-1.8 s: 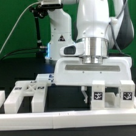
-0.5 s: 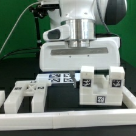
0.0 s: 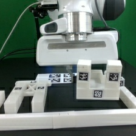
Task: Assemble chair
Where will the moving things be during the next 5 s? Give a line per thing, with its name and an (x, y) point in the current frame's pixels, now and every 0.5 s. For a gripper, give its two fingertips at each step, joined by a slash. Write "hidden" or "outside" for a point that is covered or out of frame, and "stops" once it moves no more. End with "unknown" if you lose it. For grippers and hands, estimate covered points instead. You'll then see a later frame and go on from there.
white chair seat with two legs: (99, 81) (97, 84) (92, 75) (88, 77) (83, 82) (79, 87) (78, 90) (76, 91) (78, 91) (81, 92) (82, 92)
gripper: (77, 83)/(78, 83) (75, 86)/(77, 86) (71, 71)/(72, 71) (67, 75)/(68, 75) (61, 83)/(62, 83) (61, 85)/(62, 85) (61, 87)/(62, 87) (60, 89)/(61, 89) (61, 89)/(62, 89) (63, 93)/(64, 93) (56, 93)/(70, 93)

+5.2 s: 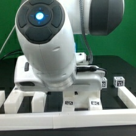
gripper: (52, 93)/(74, 93) (51, 93)/(75, 93) (45, 92)/(70, 91) (34, 74)/(60, 72) (17, 58)/(43, 55) (13, 59)/(39, 56) (12, 76)/(36, 76) (21, 82)/(43, 82) (23, 86)/(46, 86) (25, 90)/(47, 89) (29, 93)/(51, 91)

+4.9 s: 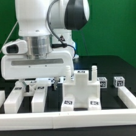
white chair back with cross brace: (28, 95) (28, 95) (29, 95) (29, 87) (32, 71) (39, 63) (53, 56) (61, 55) (75, 58) (82, 61) (82, 63)
gripper: (29, 92)/(51, 91) (29, 94)/(51, 93) (35, 93)/(45, 93) (35, 93)/(45, 93) (39, 69)/(48, 69) (46, 61)/(56, 60) (61, 52)/(71, 51) (69, 52)/(80, 51) (85, 53)/(96, 53) (90, 58)/(101, 58) (90, 59)/(101, 59)

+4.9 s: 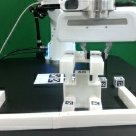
white chair seat with two legs: (82, 92) (81, 92) (78, 92) (75, 92) (71, 91) (70, 88) (70, 87) stops
white chair back with cross brace: (82, 62) (81, 67) (78, 71) (75, 74) (71, 75) (70, 73) (70, 71) stops
gripper: (90, 59)/(101, 59) (88, 63)/(99, 63) (87, 70)/(97, 70) (84, 71)/(100, 71) (77, 71)/(101, 71) (77, 68)/(102, 68) (77, 67)/(101, 67) (73, 55)/(98, 55) (69, 55)/(94, 55) (69, 55)/(93, 55) (58, 59)/(82, 59)

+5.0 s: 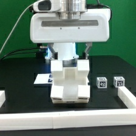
white chair seat with two legs: (70, 87) (70, 88) (71, 92) stops
white chair back with cross brace: (70, 71) (70, 72) (71, 76) stops
gripper: (58, 59)/(82, 59) (57, 64)/(82, 64) (57, 72)/(82, 73) (58, 72)/(83, 72) (67, 56)/(92, 55) (92, 48)/(116, 47) (96, 50)/(119, 50) (108, 56)/(129, 56) (113, 63)/(133, 63) (113, 75)/(132, 75) (113, 81)/(132, 82)

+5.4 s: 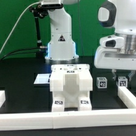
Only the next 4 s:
white cube nut with markers: (122, 82) (121, 77) (116, 56) (110, 50) (104, 43) (99, 39) (85, 47) (83, 52) (82, 59)
gripper: (117, 81)/(128, 81) (119, 81)/(127, 81) (112, 54)/(121, 54) (106, 51)/(116, 51) (97, 41)/(107, 40) (92, 39)/(102, 38) (79, 45)/(89, 45) (78, 50)/(88, 50) (76, 58)/(86, 58)

